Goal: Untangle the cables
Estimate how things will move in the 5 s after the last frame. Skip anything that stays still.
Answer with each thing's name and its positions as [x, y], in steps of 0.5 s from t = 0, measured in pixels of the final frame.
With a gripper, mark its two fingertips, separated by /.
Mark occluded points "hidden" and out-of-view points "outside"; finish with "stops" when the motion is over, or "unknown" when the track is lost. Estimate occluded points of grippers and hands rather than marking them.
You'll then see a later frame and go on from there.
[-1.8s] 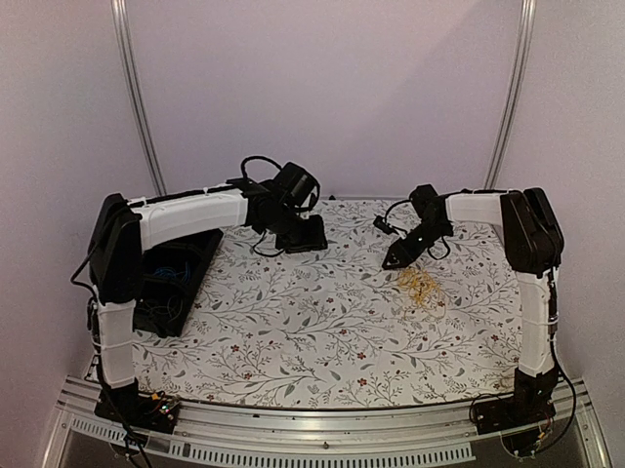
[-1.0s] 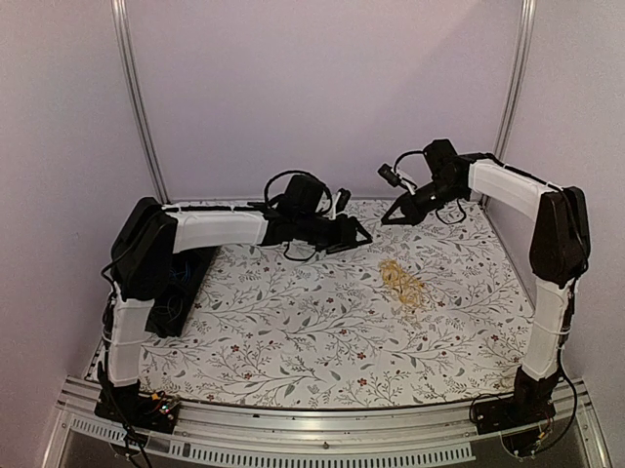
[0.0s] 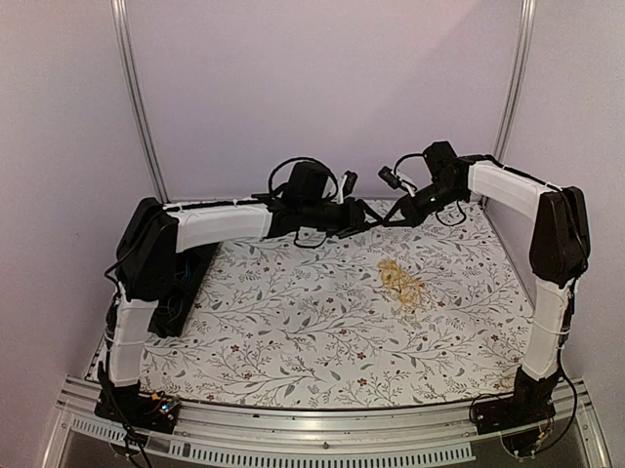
yellow cable with black mark: [395, 272] [395, 272] [393, 267] [379, 255] [358, 210] [334, 173] [305, 153] [294, 143] [271, 134] [216, 141] [152, 153]
yellow cable: [407, 288] [407, 288] [408, 287] [392, 281] [390, 274] [393, 269] [393, 267] [398, 269] [415, 272] [424, 273] [430, 274]
yellow cable: [399, 280] [399, 280] [399, 279] [386, 278] [384, 270] [386, 265] [387, 262] [391, 263] [408, 267] [417, 268] [421, 268]
coiled yellow cable: [404, 284] [404, 284] [404, 284] [389, 280] [388, 273] [390, 268] [390, 265] [394, 266] [412, 270] [421, 271] [425, 271]
robot's left gripper: [370, 227]/[382, 222] [372, 240]/[378, 238] [365, 223]/[365, 223] [354, 175]/[354, 175] [321, 127]/[321, 127] [249, 43]/[249, 43] [200, 35]/[200, 35] [176, 23]/[176, 23] [154, 3]/[154, 3] [136, 5]/[136, 5] outside
robot's right gripper: [385, 224]/[385, 224] [384, 224]/[385, 224] [379, 250]/[383, 248] [369, 268]/[370, 267] [368, 255]/[370, 255] [378, 264]/[379, 264] [378, 261]/[384, 260] [381, 263]/[391, 261] [400, 262]/[412, 260] [423, 263]/[436, 259] [429, 265]/[441, 262]

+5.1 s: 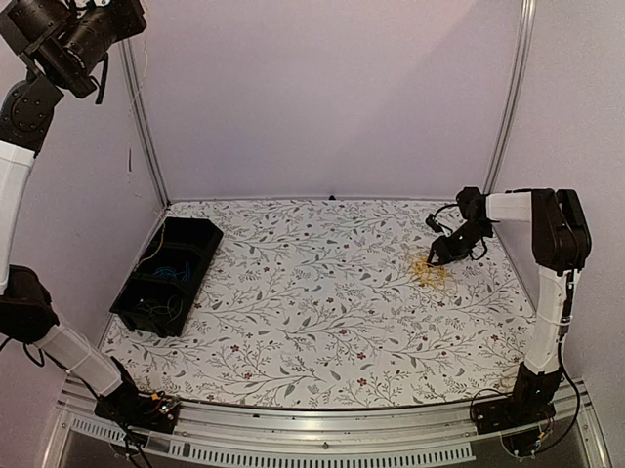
yellow cable with black mark: [135, 156] [163, 164] [185, 156] [170, 167] [160, 173] [143, 170] [153, 183] [148, 200] [161, 220] [178, 232] [183, 235]
robot's left gripper: outside [135, 20]/[135, 20] [143, 29]/[143, 29] [130, 43]/[130, 43] [112, 52]/[112, 52] [100, 52]/[100, 52] [116, 85]/[116, 85] [95, 100]/[95, 100] [137, 149]/[137, 149] [174, 182]/[174, 182] [186, 197]/[186, 197]
robot's right gripper: [429, 265]/[441, 262] [432, 234]/[445, 230] [431, 232]/[443, 229] [430, 234]/[443, 231] [430, 234]/[442, 232] [429, 235]/[441, 233] [428, 244]/[440, 243] [427, 243]/[439, 242] [427, 247]/[438, 246] [427, 250]/[439, 249] [427, 252]/[439, 251]

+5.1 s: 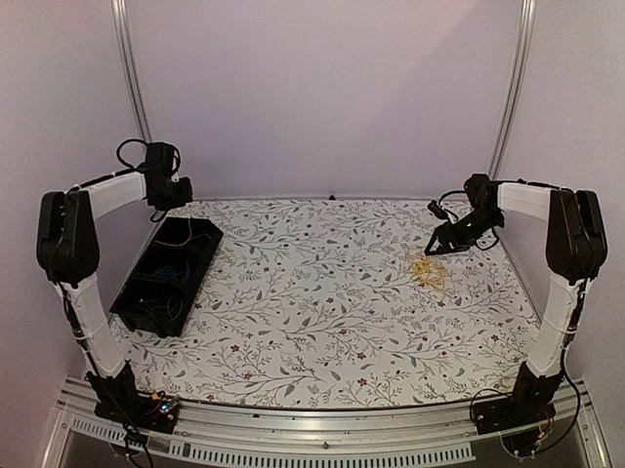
robot's left gripper: [183, 199]/[183, 199] [182, 185]/[182, 185] [179, 212]/[179, 212] [188, 221]/[188, 221] [188, 244]/[193, 244] [162, 203]/[175, 200] [160, 244]/[174, 235] [171, 234]/[171, 234] [178, 242]/[178, 242] [166, 228]/[177, 222] [187, 200]/[199, 194]
robot's right gripper: [427, 253]/[439, 252] [428, 259]/[440, 257] [428, 262]/[440, 261] [428, 261]/[440, 260] [428, 261]/[440, 260] [427, 261]/[438, 260] [422, 260]/[434, 259] [422, 263]/[434, 263] [423, 260]/[434, 260] [441, 239]/[453, 237] [434, 245]/[443, 243]

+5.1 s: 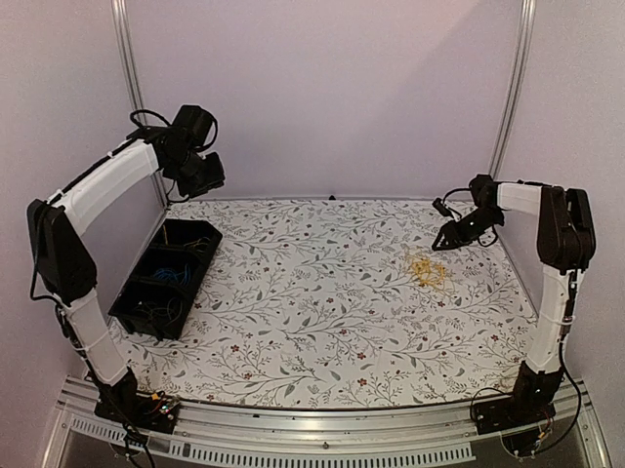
yellow cable: [432, 274] [432, 274] [432, 274] [432, 274] [436, 227] [440, 181] [436, 185] [428, 189] [419, 188] [407, 180] [348, 167]
robot's left gripper: [208, 191]/[221, 186] [295, 205]/[308, 204] [302, 208]/[315, 207] [302, 212]/[315, 211] [329, 200]/[344, 199] [404, 163]/[422, 171] [420, 195]/[435, 202] [413, 168]/[419, 171] [409, 164]/[409, 164] [407, 153]/[407, 153] [351, 117]/[351, 117]
robot's right gripper: [434, 249]/[443, 247] [445, 265]/[454, 263] [454, 275]/[463, 271] [446, 274]/[452, 271] [452, 259]/[452, 259] [450, 170]/[450, 170] [439, 172]/[439, 172] [436, 182]/[436, 181] [428, 190]/[431, 187] [408, 193]/[411, 191] [427, 231]/[432, 230]

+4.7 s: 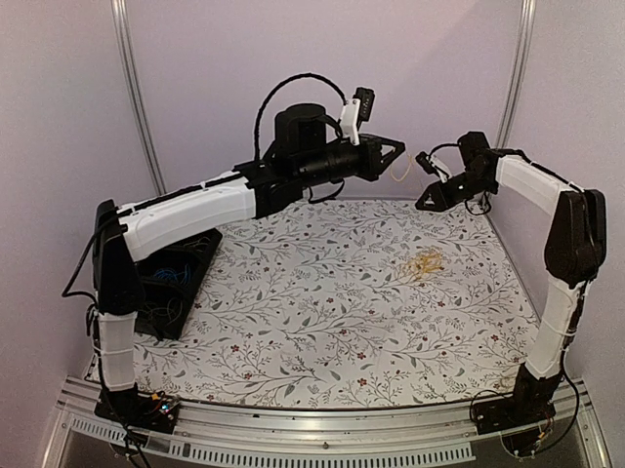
yellow cable: [403, 176] [320, 162] [254, 171] [210, 203] [186, 233] [196, 192] [192, 213] [185, 227] [184, 233] [185, 237] [186, 239]
robot's left gripper: [400, 146]/[400, 146] [314, 124]/[314, 124] [240, 129]/[240, 129] [200, 156]/[200, 156] [181, 187]/[181, 187] [181, 158]/[181, 158] [185, 158]/[185, 158] [184, 206]/[184, 206] [182, 238]/[185, 238] [165, 214]/[179, 214] [251, 189]/[265, 191]
robot's right gripper: [418, 207]/[422, 205] [427, 235]/[432, 233] [427, 243]/[433, 242] [427, 246]/[432, 245] [428, 248]/[433, 246] [428, 249]/[433, 248] [428, 250]/[433, 248] [429, 254]/[434, 252] [429, 255]/[434, 253] [435, 248]/[440, 246] [433, 251]/[438, 250]

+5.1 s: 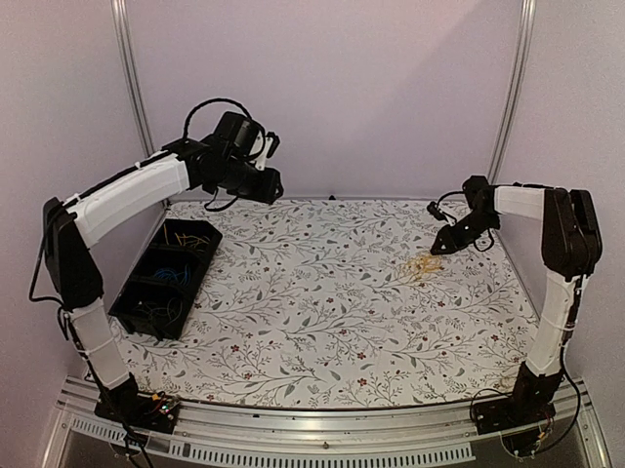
yellow cable: [420, 265] [420, 265] [420, 265] [419, 265] [418, 264] [408, 247] [397, 202] [396, 175] [397, 173] [396, 177] [396, 179]
robot's left gripper: [266, 191]/[281, 193] [321, 203]/[333, 205] [327, 197]/[340, 199] [328, 197]/[340, 199] [328, 198]/[340, 200] [367, 207]/[383, 211] [404, 239]/[408, 240] [360, 286]/[366, 288] [351, 236]/[367, 240] [382, 209]/[397, 213] [388, 206]/[399, 208]
robot's right gripper: [433, 252]/[439, 250] [439, 241]/[445, 239] [438, 250]/[443, 249] [437, 247]/[442, 246] [436, 255]/[437, 254] [433, 210]/[434, 210] [420, 179]/[420, 178] [427, 141]/[427, 141] [422, 150]/[422, 149] [421, 150]/[422, 150] [421, 154]/[421, 154]

